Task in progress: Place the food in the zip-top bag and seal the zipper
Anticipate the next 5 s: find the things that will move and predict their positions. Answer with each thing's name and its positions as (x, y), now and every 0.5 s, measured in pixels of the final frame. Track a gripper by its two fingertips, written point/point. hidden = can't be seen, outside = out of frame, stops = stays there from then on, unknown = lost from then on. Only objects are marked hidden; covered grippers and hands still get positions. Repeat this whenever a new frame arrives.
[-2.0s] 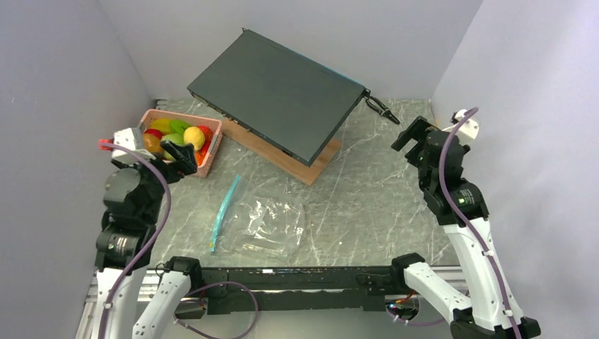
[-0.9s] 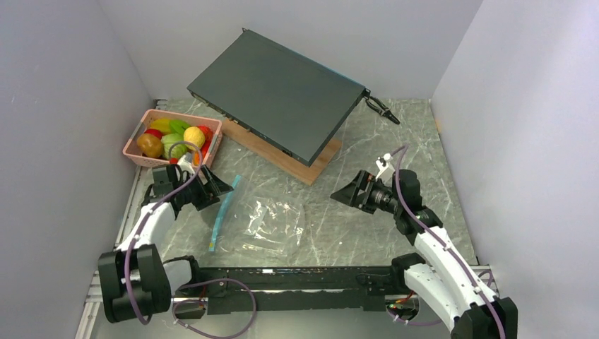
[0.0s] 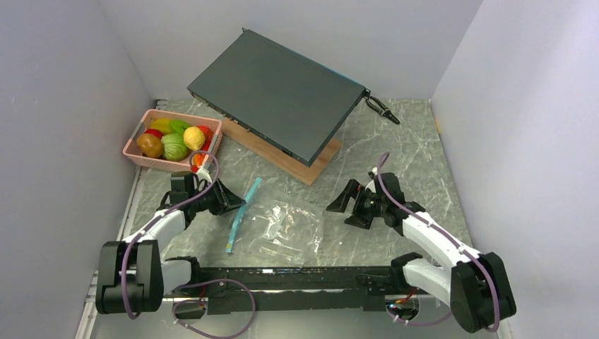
clear zip-top bag with blue zipper: (278, 227) (283, 228) (284, 228) (267, 216) (256, 206) (266, 205) (279, 209) (281, 210) (271, 219) (270, 222) (275, 218)
robot's left gripper: (242, 204)/(245, 201) (238, 196)/(246, 191) (252, 211)/(260, 208) (260, 205)/(260, 205) (215, 186)/(215, 186) (281, 225)/(281, 225) (296, 223)/(296, 223) (298, 220)/(298, 220) (288, 224)/(288, 224) (278, 219)/(284, 220) (245, 199)/(264, 206)
robot's right gripper: (328, 208)/(345, 220) (322, 211)/(342, 222) (314, 218)/(331, 225) (316, 222)/(331, 227) (319, 216)/(339, 222) (319, 211)/(333, 216) (308, 218)/(317, 220) (293, 209)/(299, 210) (282, 211)/(287, 211) (280, 206)/(281, 206) (283, 198)/(284, 198)

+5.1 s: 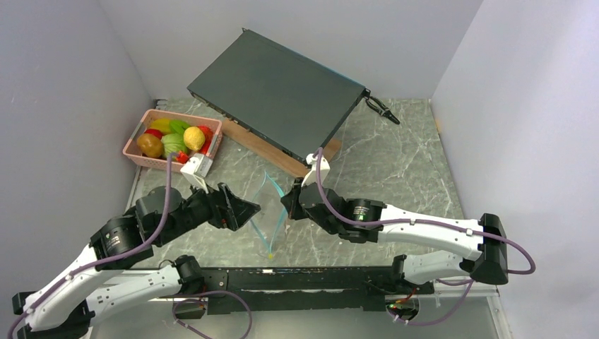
clear zip-top bag with blue zipper: (276, 217) (271, 214) (261, 214) (266, 215) (270, 212) (291, 217) (294, 222) (272, 214) (270, 210) (263, 206) (260, 203)
robot's left gripper: (240, 198)/(261, 206) (245, 208)/(252, 209) (246, 207)/(246, 207) (248, 207)/(248, 207) (242, 211)/(242, 211) (270, 213)/(277, 214) (255, 210)/(279, 217) (200, 212)/(229, 211) (199, 192)/(228, 185) (157, 170)/(181, 154) (125, 157)/(147, 140)
robot's right gripper: (283, 198)/(283, 198) (278, 195)/(278, 195) (264, 198)/(282, 195) (274, 206)/(277, 206) (291, 203)/(292, 203) (301, 209)/(301, 209) (293, 214)/(293, 214) (266, 201)/(266, 201) (269, 200)/(269, 200) (262, 195)/(263, 195) (258, 195)/(259, 195)

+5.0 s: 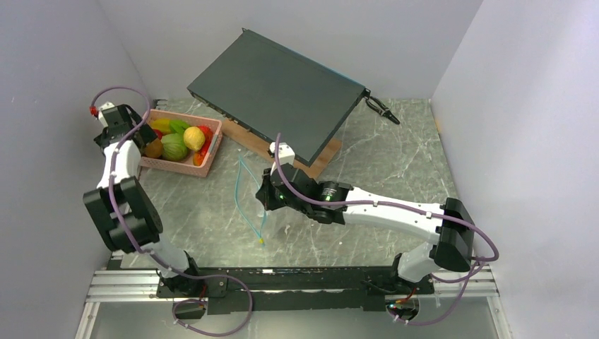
brown potato: (151, 146) (157, 147) (167, 148) (189, 157) (206, 170) (221, 183) (234, 196) (247, 209) (263, 214) stops
robot's left gripper: (124, 155)/(147, 138) (133, 147)/(154, 133) (142, 148)/(157, 137) (176, 150)/(191, 142) (218, 171)/(230, 177) (230, 182)/(238, 187) (231, 185)/(239, 188) (228, 187)/(240, 191) (221, 178)/(237, 189) (171, 160)/(199, 152) (155, 153)/(177, 138)
robot's right gripper: (258, 195)/(258, 194) (258, 194)/(258, 194) (259, 194)/(259, 194) (260, 196)/(261, 196) (252, 191)/(252, 191) (245, 190)/(245, 190) (245, 190)/(245, 190) (244, 188)/(244, 188) (250, 196)/(251, 196) (254, 195)/(254, 195) (253, 191)/(254, 191)

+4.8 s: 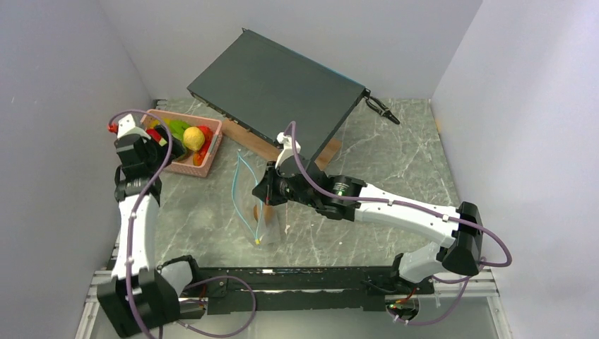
yellow pear: (194, 138) (194, 138) (194, 138) (198, 138) (200, 139) (199, 147) (201, 164) (208, 172) (228, 181) (239, 181) (238, 185)
robot's left gripper: (156, 156)/(179, 142) (161, 144)/(180, 130) (171, 136)/(188, 125) (186, 135)/(201, 127) (193, 135)/(206, 129) (182, 137)/(197, 130) (183, 159)/(198, 152) (195, 162)/(210, 159) (221, 170)/(230, 174) (232, 170)/(238, 171) (229, 174)/(238, 175)

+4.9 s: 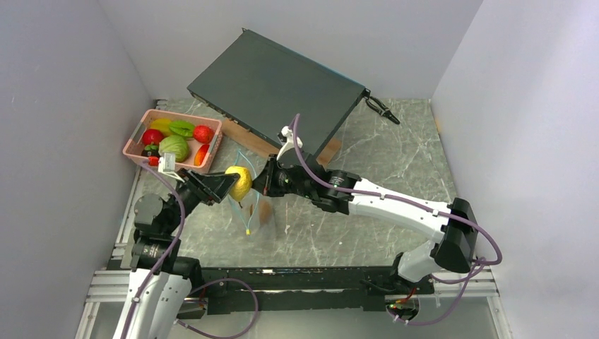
brown potato: (262, 211) (266, 211) (258, 210) (252, 207) (259, 209) (250, 205) (257, 208) stops
yellow pear: (238, 183) (241, 204) (259, 218) (254, 220) (261, 218) (254, 218) (259, 221) stops
robot's left gripper: (230, 173)/(238, 173) (223, 177)/(240, 177) (195, 175)/(219, 172) (169, 183)/(196, 169) (156, 163)/(174, 143) (179, 143)/(190, 127) (196, 143)/(207, 128) (195, 139)/(205, 124) (196, 138)/(207, 123) (203, 138)/(211, 128) (193, 142)/(202, 133)

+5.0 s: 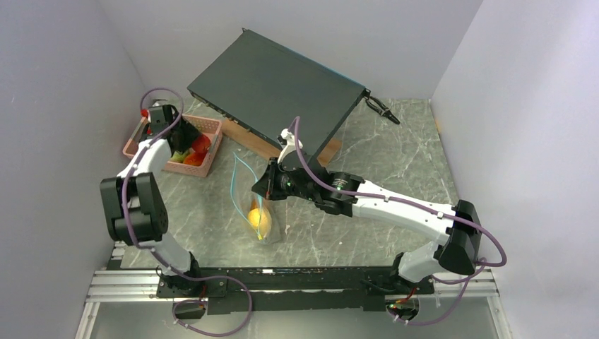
red tomato: (200, 143) (204, 163) (227, 173) (240, 182) (249, 207) (261, 223) (263, 223) (264, 223) stops
robot's left gripper: (192, 144)/(201, 134) (194, 162)/(205, 154) (217, 166)/(225, 168) (236, 180)/(243, 180) (230, 184)/(246, 182) (203, 163)/(228, 166) (171, 150)/(201, 143) (161, 166)/(177, 145) (137, 142)/(158, 126) (136, 136)/(156, 123) (143, 140)/(162, 127)

